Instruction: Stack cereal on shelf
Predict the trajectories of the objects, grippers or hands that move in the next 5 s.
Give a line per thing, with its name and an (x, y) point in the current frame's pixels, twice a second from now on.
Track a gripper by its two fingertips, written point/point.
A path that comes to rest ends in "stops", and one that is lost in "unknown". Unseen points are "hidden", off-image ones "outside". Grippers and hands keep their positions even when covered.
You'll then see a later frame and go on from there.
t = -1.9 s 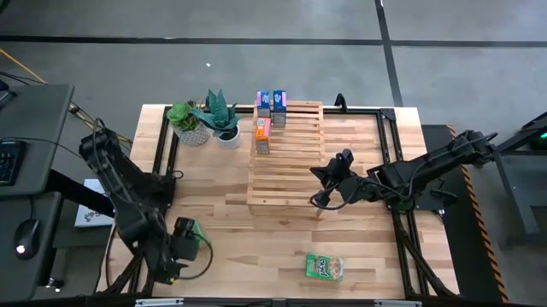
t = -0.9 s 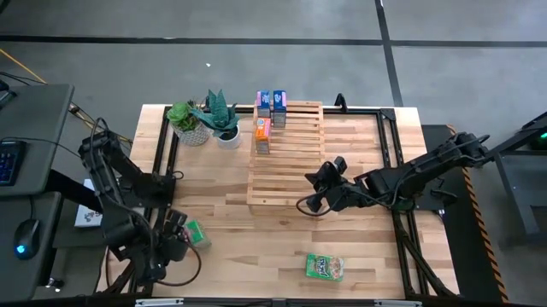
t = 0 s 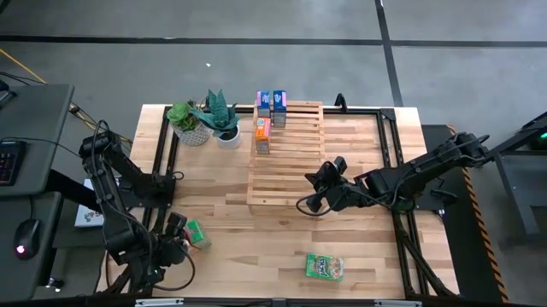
robot's left gripper: (188, 240)/(183, 252) (186, 237)/(179, 252) (185, 237)/(178, 252) (185, 234)/(177, 248) (185, 236)/(176, 251) (185, 235)/(176, 249) (184, 236)/(175, 251) (186, 233)/(177, 247) (186, 234)/(177, 248) (186, 228)/(178, 242) (184, 236)/(177, 247)

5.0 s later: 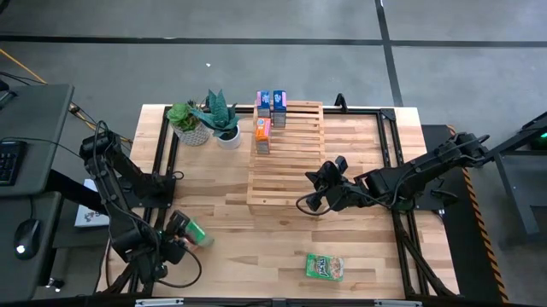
orange cereal box: (181, 242) (176, 259) (208, 239) (272, 169) (292, 137) (295, 144) (291, 145) (287, 146) stops
robot's left gripper: (184, 236)/(177, 247) (174, 243)/(170, 250) (200, 239)/(197, 247) (267, 141)/(268, 150) (279, 137)/(281, 145) (287, 135)/(288, 143) (281, 136)/(283, 143) (283, 133)/(285, 144) (287, 126)/(290, 139) (270, 119)/(271, 127) (263, 142)/(263, 143)

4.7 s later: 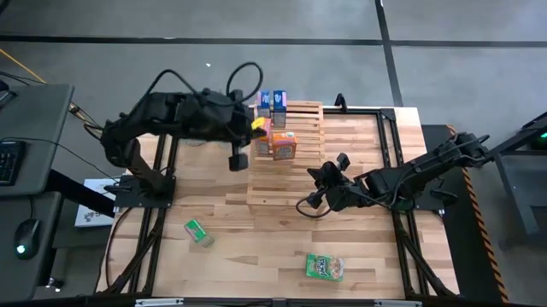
robot's left gripper: (266, 131)/(266, 132) (248, 145)/(248, 145) (221, 157)/(221, 157) (221, 158)/(221, 158) (221, 158)/(221, 158) (221, 158)/(221, 158) (221, 158)/(221, 158) (222, 159)/(222, 159) (223, 160)/(223, 160) (227, 163)/(227, 163) (228, 172)/(227, 179)
robot's right gripper: (307, 170)/(307, 170) (308, 170)/(308, 170) (295, 166)/(295, 166) (289, 162)/(289, 162) (292, 150)/(292, 150) (292, 138)/(292, 138) (290, 129)/(290, 129) (287, 125)/(287, 125) (300, 142)/(300, 142) (311, 169)/(311, 169) (316, 179)/(316, 179)

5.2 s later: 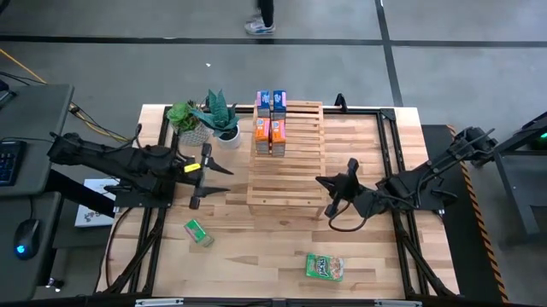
green cereal box: (199, 234) (199, 234) (199, 234) (199, 234) (199, 234) (199, 234) (199, 234) hidden (233, 217) (268, 156) (268, 160)
robot's left gripper: (234, 175)/(231, 189) (225, 197)/(218, 217) (205, 225)/(195, 244) (202, 226)/(192, 243) (205, 223)/(194, 239) (205, 224)/(195, 240) (205, 225)/(194, 240) (203, 228)/(196, 237) (230, 206)/(227, 218) (262, 152)/(265, 163) (258, 156)/(262, 165)

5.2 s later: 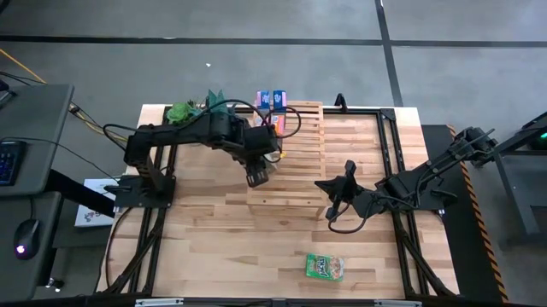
robot's left gripper: (259, 157)/(262, 166) (263, 157)/(265, 168) (267, 154)/(269, 168) (261, 132)/(263, 147) (238, 135)/(239, 135) (233, 147)/(233, 147) (233, 147)/(233, 147) (233, 147)/(233, 147) (235, 152)/(235, 152) (236, 157)/(236, 157) (239, 162)/(239, 162)
robot's right gripper: (315, 183)/(315, 183) (315, 183)/(315, 183) (315, 183)/(315, 183) (315, 183)/(315, 183) (310, 178)/(310, 178) (285, 171)/(285, 171) (279, 176)/(279, 176) (281, 165)/(281, 165) (278, 161)/(278, 161) (274, 162)/(274, 162) (274, 165)/(274, 165)

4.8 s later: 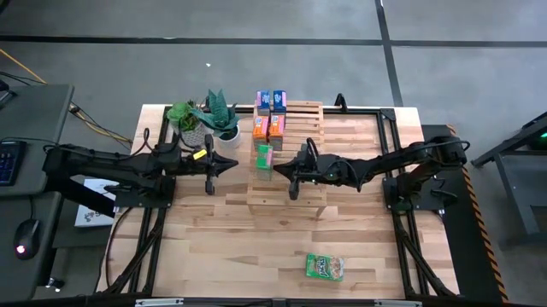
robot's right gripper: (274, 167)/(274, 167) (274, 165)/(274, 165) (270, 165)/(270, 165) (270, 166)/(270, 166) (270, 170)/(270, 170) (284, 173)/(284, 173) (314, 242)/(314, 242) (337, 275)/(337, 275) (341, 267)/(341, 267) (341, 267)/(341, 267) (345, 271)/(345, 271)

